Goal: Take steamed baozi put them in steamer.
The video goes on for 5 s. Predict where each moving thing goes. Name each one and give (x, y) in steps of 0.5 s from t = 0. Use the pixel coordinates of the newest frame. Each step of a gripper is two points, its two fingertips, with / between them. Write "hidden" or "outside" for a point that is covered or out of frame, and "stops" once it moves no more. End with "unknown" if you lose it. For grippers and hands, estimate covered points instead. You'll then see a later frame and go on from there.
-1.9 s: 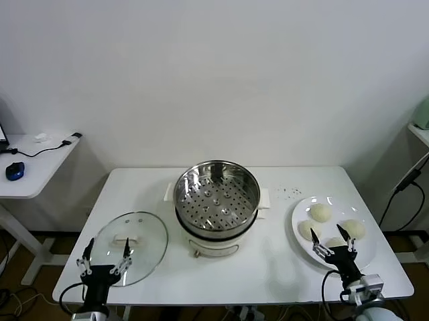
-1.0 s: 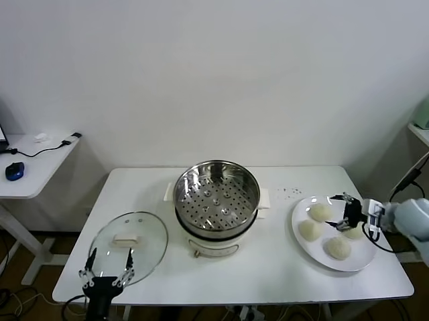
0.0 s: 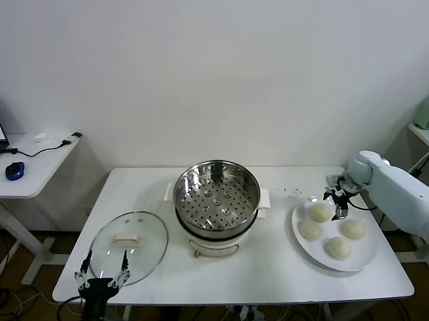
white baozi: (320, 213) (320, 213) (319, 210) (307, 196) (259, 168) (229, 167) (219, 178) (220, 181) (220, 184) stops
robot's left gripper: (90, 251)/(124, 250) (90, 253)/(124, 252) (90, 254)/(123, 254) (88, 257)/(122, 256) (90, 259)/(124, 258) (89, 258)/(123, 258) (89, 262)/(122, 261) (89, 262)/(123, 262) (89, 264)/(122, 264) (84, 261)/(119, 260) (82, 261)/(117, 260)
robot's right gripper: (326, 200)/(333, 221) (322, 204)/(327, 222) (321, 205)/(326, 219) (300, 171)/(309, 185) (239, 151)/(256, 158) (211, 168)/(228, 169) (213, 182)/(229, 183) (209, 179)/(233, 181) (230, 148)/(253, 160) (296, 170)/(304, 193) (318, 211)/(324, 233)

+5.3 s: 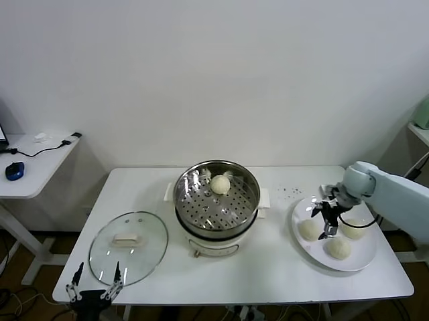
white baozi: (310, 230) (310, 230) (309, 224) (293, 193) (247, 160) (206, 175) (199, 194) (199, 198) (199, 202) stops
robot's left gripper: (82, 263)/(116, 262) (82, 264)/(117, 262) (82, 264)/(117, 263) (86, 263)/(121, 262) (92, 260)/(126, 259) (90, 257)/(125, 255) (88, 259)/(122, 257) (89, 259)/(123, 256) (89, 258)/(122, 255) (84, 257)/(118, 254) (85, 259)/(119, 257)
robot's right gripper: (313, 218)/(318, 240) (310, 220)/(314, 241) (312, 221)/(315, 235) (294, 174)/(296, 187) (233, 148)/(233, 162) (205, 175)/(205, 189) (203, 194)/(203, 209) (203, 187)/(203, 209) (240, 167)/(243, 189) (304, 196)/(312, 220) (338, 226)/(346, 251)

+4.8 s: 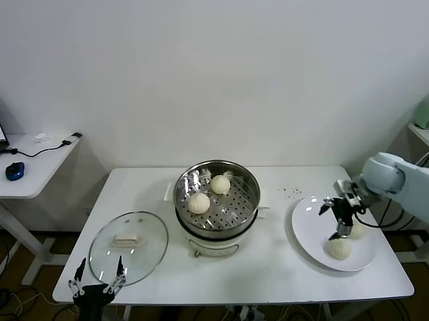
white baozi: (339, 248) (339, 248) (339, 248) (336, 240) (313, 210) (269, 177) (232, 198) (223, 218) stops
robot's left gripper: (84, 259)/(119, 256) (85, 261)/(120, 259) (87, 262)/(121, 261) (87, 263)/(122, 261) (87, 266)/(121, 264) (89, 264)/(123, 262) (88, 264)/(122, 263) (87, 267)/(122, 265) (89, 266)/(122, 264) stops
robot's right gripper: (327, 219)/(335, 244) (342, 233)/(351, 258) (339, 238)/(346, 259) (338, 239)/(343, 253) (310, 190)/(321, 202) (255, 170)/(270, 174) (220, 201)/(236, 201) (215, 220)/(232, 218) (211, 214)/(237, 213) (225, 174)/(250, 184) (297, 165)/(308, 188)

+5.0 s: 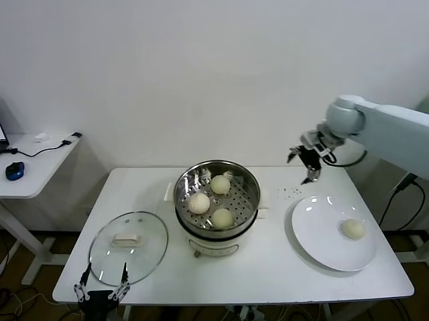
white baozi: (353, 229) (353, 229) (353, 229) (353, 229) (349, 223) (333, 198) (279, 165) (256, 172) (243, 190) (238, 197) (238, 198)
robot's left gripper: (90, 264)/(124, 263) (89, 266)/(123, 265) (89, 269)/(123, 268) (89, 269)/(122, 268) (88, 271)/(122, 270) (91, 269)/(124, 269) stops
robot's right gripper: (297, 165)/(308, 188) (345, 203)/(352, 226) (360, 215)/(366, 238) (354, 218)/(359, 240) (353, 219)/(356, 235) (335, 193)/(337, 208) (277, 154)/(278, 169) (244, 167)/(245, 182) (240, 185)/(241, 200) (241, 190)/(242, 208) (242, 179)/(245, 200)

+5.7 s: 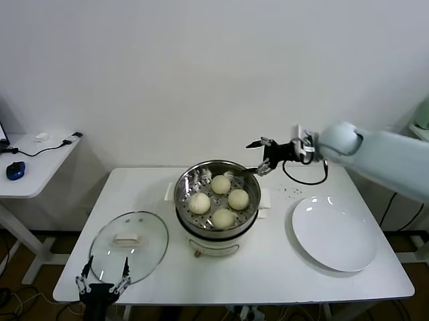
glass lid with white handle: (129, 249) (129, 249) (129, 249) (129, 249) (129, 249) (129, 248) (126, 245) (112, 236) (106, 217) (131, 192) (172, 189)
robot's left gripper: (92, 257)/(126, 258) (88, 250)/(122, 252) (87, 240)/(112, 254) (110, 236)/(119, 253) (120, 227)/(125, 243) (122, 217)/(127, 231) (124, 219)/(126, 224) (113, 216)/(114, 218) (86, 189)/(87, 191) (114, 163)/(115, 165) (174, 156)/(174, 158)
robot's right gripper: (249, 147)/(244, 171) (269, 151)/(253, 168) (311, 170)/(290, 179) (330, 191)/(307, 196) (336, 200)/(312, 205) (338, 207)/(314, 212) (341, 209)/(317, 214) (344, 208)/(320, 213) (343, 206)/(319, 211) (342, 201)/(318, 207) (348, 202)/(324, 207)

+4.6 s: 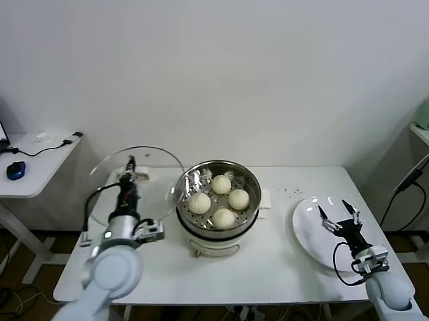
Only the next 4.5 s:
glass lid with white handle: (136, 187) (181, 189) (218, 191) (221, 194) stops
robot's left gripper: (125, 160)/(126, 162) (185, 158)/(185, 160) (213, 166)/(214, 168) (218, 168)/(218, 170) (214, 169)/(214, 171) (214, 170)/(214, 174) (211, 166)/(213, 181) (190, 171)/(198, 191) (118, 198)/(142, 213) (93, 220)/(124, 221)
robot's right gripper: (343, 201)/(319, 206) (349, 202)/(325, 207) (351, 204)/(326, 209) (351, 205)/(327, 210) (350, 205)/(326, 210) (352, 205)/(327, 210) (352, 205)/(328, 210) (351, 205)/(327, 210) (348, 204)/(323, 209) (344, 211)/(319, 215)

